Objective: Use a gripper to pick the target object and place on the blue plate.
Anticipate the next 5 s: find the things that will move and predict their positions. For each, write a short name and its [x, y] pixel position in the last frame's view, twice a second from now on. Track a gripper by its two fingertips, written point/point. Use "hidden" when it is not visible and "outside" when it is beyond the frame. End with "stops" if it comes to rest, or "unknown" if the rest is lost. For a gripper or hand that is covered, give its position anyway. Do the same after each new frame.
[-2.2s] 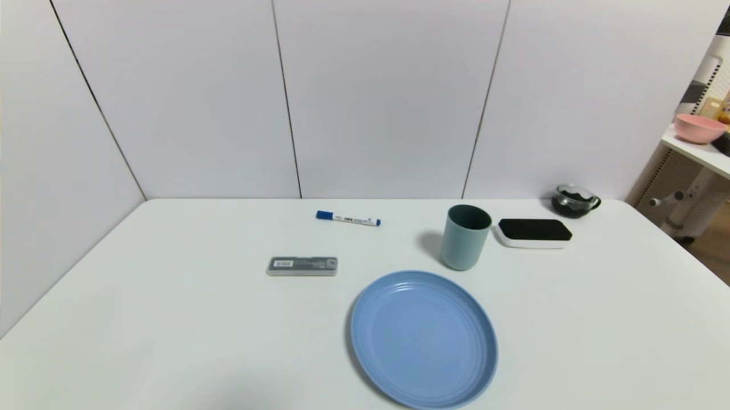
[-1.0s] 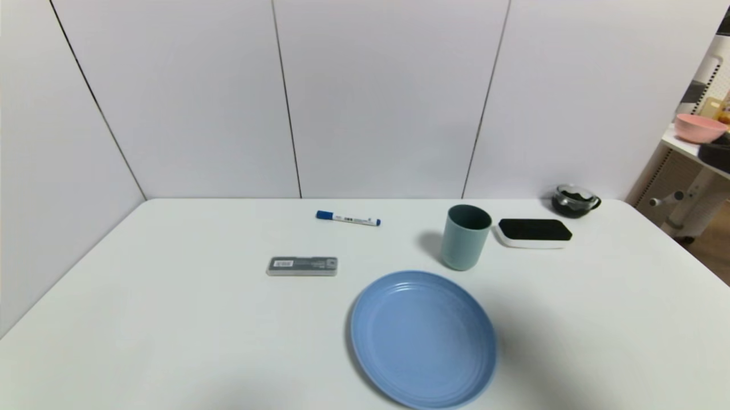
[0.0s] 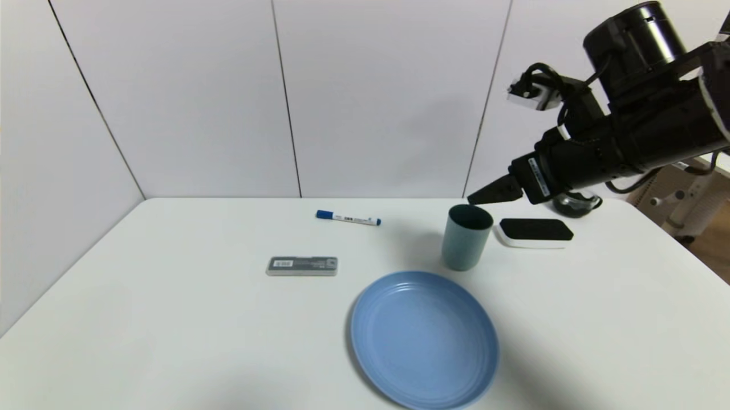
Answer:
teal plastic cup: [465, 237] [465, 237] [465, 237] [465, 237] [465, 237] [467, 238] [465, 237] [464, 228] [463, 213] [459, 208] [439, 240]
robot's right gripper: [465, 196]/[508, 174] [447, 210]/[487, 190] [434, 221]/[472, 202] [426, 230]/[464, 209] [424, 237]/[461, 216] [422, 242]/[458, 221] [429, 241]/[449, 229] [437, 236]/[440, 235] [442, 223]/[444, 222] [454, 210]/[456, 209] [438, 252]/[440, 249]

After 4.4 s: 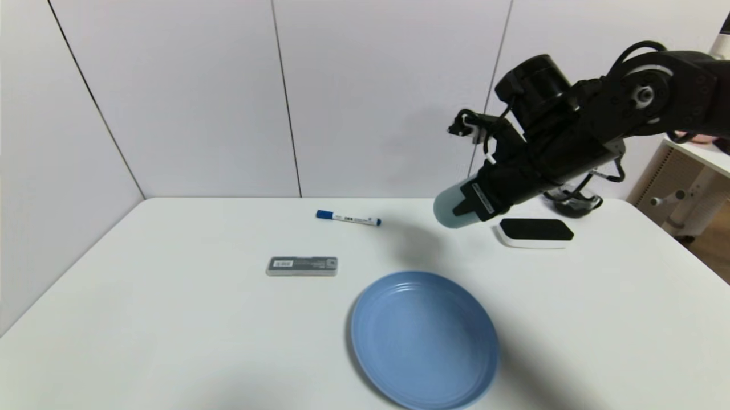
teal plastic cup: [463, 202] [443, 234] [425, 264] [421, 282] [417, 295] [412, 297] [408, 298] [404, 296] stops
robot's right gripper: [451, 208]/[453, 207] [446, 242]/[448, 240] [409, 282]/[411, 279] [404, 301]/[406, 298] [397, 313]/[410, 294] [398, 329]/[424, 289] [434, 356]/[463, 304] [497, 324]/[534, 281] [601, 279]/[663, 255] [681, 351]/outside outside

